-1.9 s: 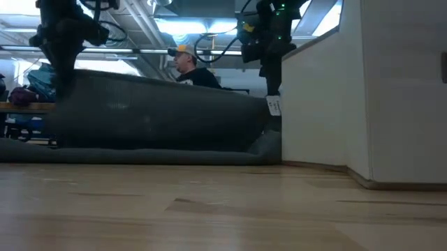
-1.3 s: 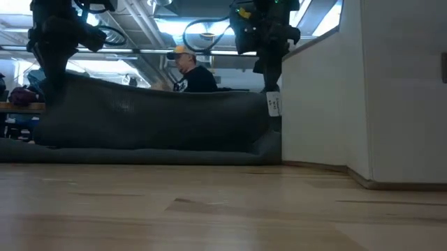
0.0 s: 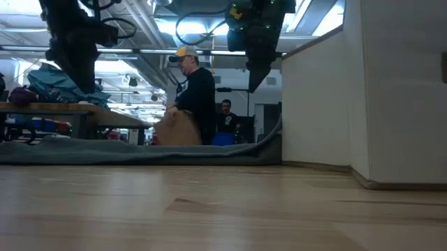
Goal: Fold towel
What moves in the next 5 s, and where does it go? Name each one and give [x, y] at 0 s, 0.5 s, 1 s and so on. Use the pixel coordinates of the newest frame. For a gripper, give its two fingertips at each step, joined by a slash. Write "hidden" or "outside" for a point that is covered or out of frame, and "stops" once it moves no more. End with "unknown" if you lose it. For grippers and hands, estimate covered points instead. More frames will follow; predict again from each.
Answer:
gray towel: [138, 151] [138, 151] [138, 151] [138, 151] [129, 155] [129, 155] [122, 160] [108, 173] [108, 173] [105, 172] [96, 173]
robot's left gripper: [89, 94]/[92, 93] [90, 114]/[90, 114] [72, 132]/[72, 132] [42, 158]/[42, 158] [94, 139]/[94, 139] [145, 146]/[145, 146] [104, 168]/[105, 168] [142, 123]/[142, 123] [164, 144]/[164, 144] [172, 157]/[172, 157] [130, 161]/[130, 161]
robot's right gripper: [249, 92]/[249, 95] [233, 107]/[233, 107] [233, 115]/[233, 115] [233, 115]/[233, 115] [233, 115]/[233, 115] [233, 115]/[233, 115] [233, 115]/[233, 115] [233, 114]/[233, 115] [227, 110]/[227, 110] [225, 109]/[225, 109] [234, 113]/[233, 113]

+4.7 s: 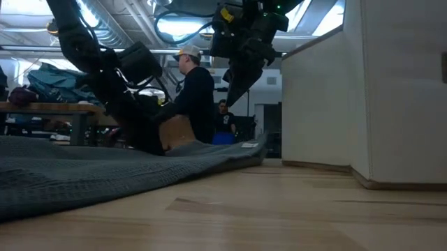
gray towel: [103, 172] [91, 174] [81, 175] [81, 175] [81, 175] [82, 176] [90, 176] [115, 161] [111, 162] [108, 162] [106, 162]
robot's left gripper: [158, 164]/[158, 164] [99, 152]/[99, 152] [112, 112]/[112, 112] [60, 107]/[60, 106] outside outside outside [90, 177]/[90, 177] [73, 143]/[73, 143] [129, 92]/[129, 92] [147, 8]/[147, 7]
robot's right gripper: [226, 110]/[226, 110] [239, 114]/[239, 114] [225, 110]/[225, 110] [218, 101]/[218, 101] [212, 71]/[211, 71] [214, 58]/[213, 58] [222, 64]/[221, 64] [210, 57]/[209, 57] [189, 81]/[189, 82] [170, 47]/[170, 48] outside

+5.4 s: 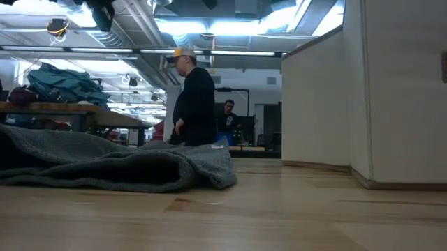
robot's left gripper: outside outside [125, 39]/[125, 38] [102, 78]/[101, 77] [101, 80]/[100, 80] [108, 70]/[108, 70] [85, 92]/[79, 85] [36, 125]/outside [29, 150]/outside [14, 169]/outside [27, 161]/outside
robot's right gripper: outside outside outside outside outside [196, 4]/[195, 23] [212, 51]/[201, 64] [216, 117]/[199, 115] [216, 173]/[190, 159] [192, 175]/[171, 159] [186, 206]/[164, 186]

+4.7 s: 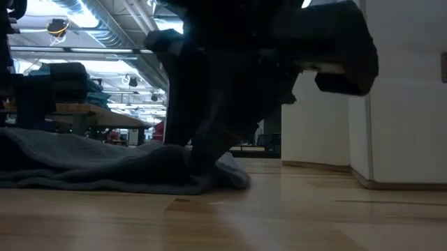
gray towel: [110, 165] [112, 166] [114, 167] [115, 167] [115, 167] [115, 167] [114, 167] [114, 166] [113, 165] [110, 154] [109, 135]
robot's left gripper: [25, 161]/outside [16, 164]/outside outside outside outside outside [18, 136]/outside outside [10, 160]/outside outside outside
robot's right gripper: [189, 180]/[169, 163] [185, 205]/[166, 188] [180, 201]/[178, 199] [184, 196]/[182, 193] [184, 195]/[180, 191] [184, 194]/[180, 190] [184, 194]/[180, 190] [183, 193]/[179, 189] [183, 193]/[179, 188] [186, 192]/[185, 191] [197, 115]/[196, 115]

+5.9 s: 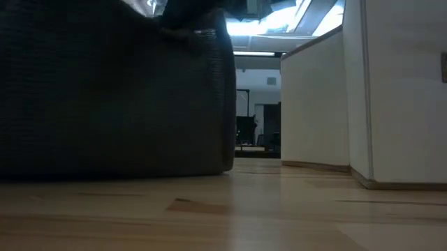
gray towel: [113, 93] [114, 117] [115, 141] [110, 147] [105, 153] [105, 154] [99, 153] [93, 153] stops
robot's left gripper: outside [27, 119]/[27, 119] [39, 133]/[40, 133] [34, 134]/[40, 133] [35, 131]/[41, 131] [38, 133]/[35, 133] [47, 124]/[49, 127] [51, 115]/[57, 123] [61, 109]/[63, 119] [40, 117]/[21, 123] [22, 115]/outside
robot's right gripper: [165, 44]/[165, 44] [168, 75]/[168, 76] [170, 101]/[172, 102] [172, 104]/[178, 104] [201, 114]/[198, 114] [187, 100]/[178, 99] [184, 99]/[176, 98] [185, 99]/[176, 98] [175, 108]/[167, 104] [171, 141]/[164, 133] [168, 157]/[162, 146]

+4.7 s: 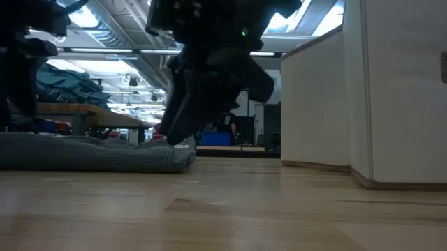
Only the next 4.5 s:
gray towel: [92, 153] [92, 153] [92, 155] [92, 155] [91, 157] [108, 112] [106, 98] [101, 91] [101, 93] [109, 91]
robot's left gripper: [32, 116]/[9, 123] [19, 121]/outside [16, 157]/outside [9, 168]/[7, 169] outside outside outside outside outside outside
robot's right gripper: [167, 148]/[161, 139] [166, 159]/[161, 147] [166, 180]/[161, 165] [166, 180]/[166, 179] [174, 189]/[174, 189] [189, 48]/[189, 49] [198, 11]/[198, 11] [168, 17]/[168, 17] [172, 51]/[172, 51] [204, 35]/[204, 35]

